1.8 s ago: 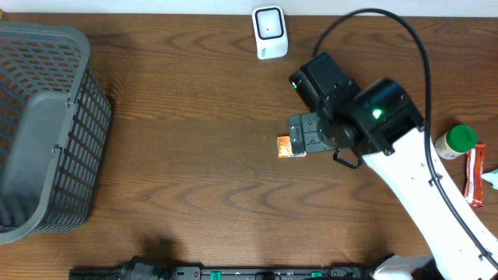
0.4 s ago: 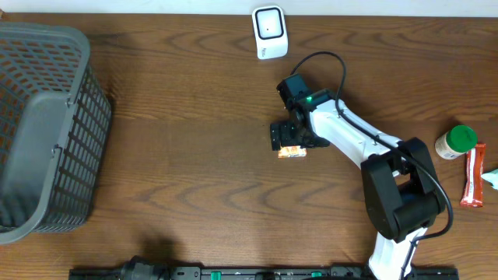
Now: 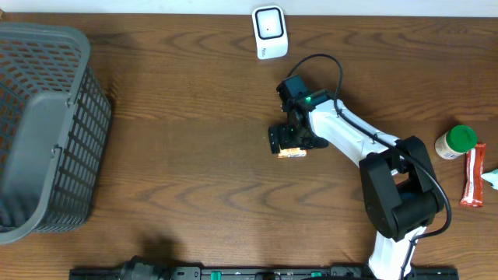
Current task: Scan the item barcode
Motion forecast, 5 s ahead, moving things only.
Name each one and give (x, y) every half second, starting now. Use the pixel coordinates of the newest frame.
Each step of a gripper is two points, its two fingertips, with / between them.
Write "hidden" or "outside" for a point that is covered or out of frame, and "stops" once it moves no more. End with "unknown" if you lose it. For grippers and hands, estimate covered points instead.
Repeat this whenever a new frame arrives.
small orange packet: (292, 146) (292, 146) (291, 140) (292, 155) (289, 176) (283, 173) (273, 149) (288, 116) hidden hidden hidden
robot's right gripper: (275, 148)/(308, 145) (276, 151)/(303, 147) (279, 138)/(298, 136) (284, 160)/(304, 160) (276, 177)/(296, 180) (272, 173)/(290, 177) (265, 147)/(276, 149) (278, 111)/(291, 111) (272, 53)/(287, 53) (261, 19)/(275, 17) outside

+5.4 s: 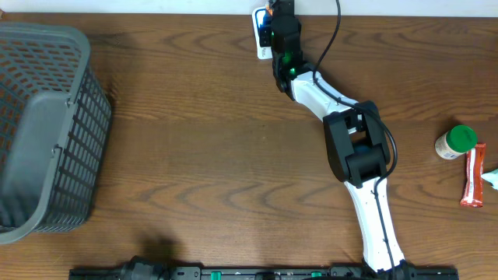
small orange packet: (277, 10) (279, 14) (281, 13) hidden (462, 91) (466, 121) (472, 122) stops
robot's right gripper: (268, 11)/(280, 10) (266, 18)/(278, 17) (279, 45)/(290, 44) (365, 66)/(380, 69) (463, 81)/(476, 90) (463, 109)/(485, 128) outside outside outside (493, 180)/outside (400, 142)/(451, 142)

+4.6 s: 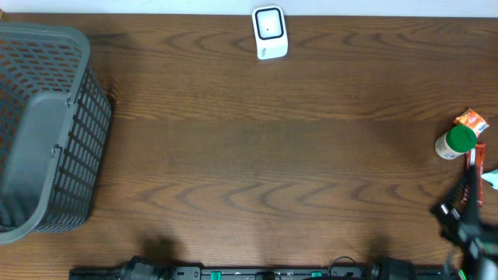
robot's left gripper: outside outside outside outside outside outside outside (25, 218)/(62, 183) (84, 176)/(115, 151) (89, 173)/(119, 150) (91, 178)/(123, 155)
robot's right gripper: (468, 155)/outside (392, 146)/(441, 146) (373, 151)/(415, 154) (370, 155)/(410, 161) stops

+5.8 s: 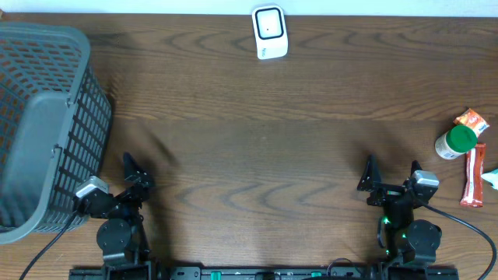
robot's left gripper: (93, 176)/(126, 155) (94, 175)/(126, 155) (94, 175)/(126, 155) (98, 171)/(136, 155) (101, 169)/(141, 156) stops

